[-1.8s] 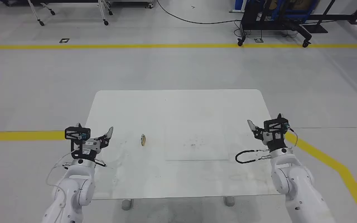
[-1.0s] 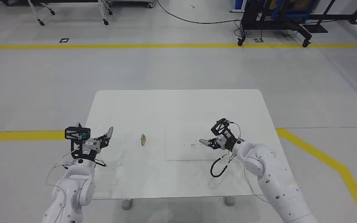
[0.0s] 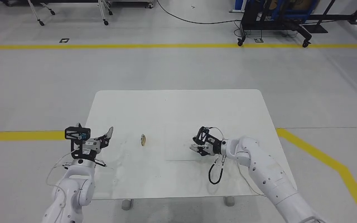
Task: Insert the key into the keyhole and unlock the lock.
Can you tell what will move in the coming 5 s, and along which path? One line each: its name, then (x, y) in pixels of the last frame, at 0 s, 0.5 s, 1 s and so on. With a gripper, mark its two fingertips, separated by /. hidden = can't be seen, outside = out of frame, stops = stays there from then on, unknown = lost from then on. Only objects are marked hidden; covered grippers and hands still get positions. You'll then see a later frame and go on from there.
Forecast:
small silver key: (193, 145) (193, 143) (197, 133) (199, 129) (201, 127) (197, 124) (185, 114) (177, 117) (171, 124) (167, 128) (167, 128)
robot's left gripper: (79, 125)/(115, 128) (79, 125)/(116, 128) (79, 125)/(116, 128) (79, 125)/(116, 128) (95, 132)/(118, 127) (108, 133)/(130, 131) (148, 127)/(152, 123) (153, 127)/(152, 127) (164, 127)/(166, 128) stops
robot's right gripper: (190, 149)/(194, 139) (192, 141)/(192, 141) (196, 134)/(196, 134) (203, 126)/(203, 126) (202, 124)/(202, 123) (202, 123)/(202, 123) (189, 110)/(189, 110) (176, 116)/(176, 116) (169, 124)/(169, 124) stops

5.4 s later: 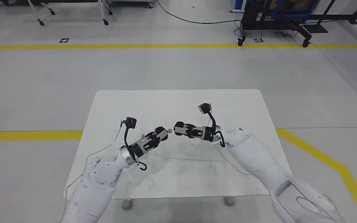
small silver key: (168, 131) (171, 135) (171, 136) (171, 137) (171, 137) (172, 138) (175, 135) (184, 127) stops
robot's left gripper: (168, 131)/(168, 131) (171, 134)/(171, 134) (172, 134)/(172, 135) (171, 134)/(172, 135) (172, 135)/(172, 135) (172, 136)/(173, 136) (166, 130)/(169, 132) (130, 123)/(152, 134) (136, 132)/(149, 139) (143, 135)/(145, 136) (143, 133)/(143, 133)
robot's right gripper: (175, 129)/(175, 127) (174, 134)/(174, 133) (174, 135)/(174, 135) (175, 136)/(175, 136) (176, 137)/(176, 135) (173, 138)/(173, 137) (176, 135)/(176, 135) (187, 125)/(187, 125) stops

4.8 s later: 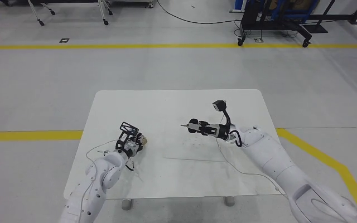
small silver key: (185, 125) (185, 125) (184, 122) (179, 114) (178, 112) (178, 111) (181, 106) (182, 104) (180, 102) stops
brass padlock: (143, 140) (142, 134) (144, 128) (156, 120) (158, 118) (157, 115) (161, 103) (162, 97) (163, 96) (163, 94) (165, 94)
robot's left gripper: (143, 136)/(143, 136) (143, 128)/(143, 128) (143, 123)/(143, 123) (159, 115)/(159, 114) (159, 115)/(159, 115) (159, 113)/(159, 113) (168, 101)/(168, 101) (163, 89)/(163, 89) stops
robot's right gripper: (187, 125)/(187, 125) (187, 125)/(187, 125) (184, 121)/(184, 121) (181, 111)/(181, 111) (181, 111)/(181, 111) (179, 109)/(179, 109) (184, 104)/(184, 104) (185, 104)/(185, 104) (182, 102)/(182, 102) stops

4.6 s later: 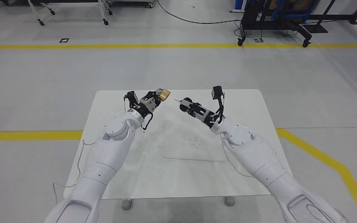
small silver key: (178, 101) (177, 102) (179, 102) (194, 100) (200, 99) (200, 101) (199, 101) (190, 100) (187, 97) (186, 99) (184, 100)
brass padlock: (163, 94) (166, 94) (170, 93) (175, 84) (177, 82) (176, 84) (173, 85) (168, 85) (174, 89) (176, 91) (177, 93)
robot's left gripper: (164, 89)/(164, 89) (164, 89)/(164, 89) (174, 91)/(174, 91) (177, 78)/(177, 78) (175, 76)/(175, 76) (177, 79)/(177, 79) (174, 81)/(174, 81) (167, 79)/(167, 79) (175, 85)/(175, 85) (176, 88)/(176, 88) (177, 89)/(177, 89)
robot's right gripper: (181, 101)/(181, 101) (181, 100)/(181, 101) (179, 102)/(179, 102) (189, 100)/(189, 100) (201, 99)/(201, 99) (201, 102)/(201, 102) (202, 103)/(202, 103) (192, 99)/(192, 99) (188, 98)/(189, 98) (186, 100)/(186, 100) (184, 102)/(185, 102)

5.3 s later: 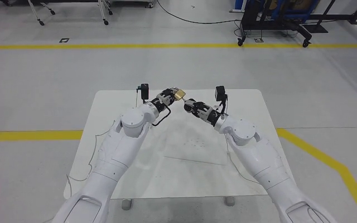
small silver key: (185, 100) (185, 100) (184, 99) (183, 99) (185, 92) stops
brass padlock: (178, 94) (178, 94) (179, 95) (178, 94) (181, 88) stops
robot's left gripper: (178, 89)/(178, 89) (178, 90)/(178, 90) (178, 90)/(178, 90) (178, 89)/(178, 89) (180, 83)/(180, 83) (180, 78)/(180, 78) (181, 81)/(181, 81) stops
robot's right gripper: (185, 102)/(185, 102) (185, 101)/(185, 101) (184, 100)/(184, 100) (184, 95)/(186, 104) (188, 93)/(189, 110) (192, 92)/(191, 101) (190, 90)/(189, 96) (187, 93)/(187, 93) stops

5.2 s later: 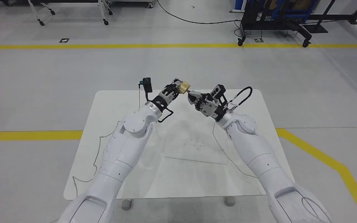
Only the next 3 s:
small silver key: (187, 91) (187, 91) (185, 96) (182, 102) (182, 114) (185, 130) (184, 133)
brass padlock: (182, 86) (183, 86) (181, 90) (180, 95) (179, 108) (180, 126) (179, 128)
robot's left gripper: (183, 81)/(183, 81) (183, 81)/(183, 81) (183, 81)/(183, 81) (181, 81)/(181, 81) (183, 106)/(183, 106) (176, 125)/(181, 123) (166, 108)/(177, 90)
robot's right gripper: (188, 92)/(188, 92) (188, 91)/(188, 91) (193, 90)/(192, 90) (208, 81)/(187, 103) (218, 81)/(197, 103) (218, 81)/(197, 103) (232, 79)/(207, 100)

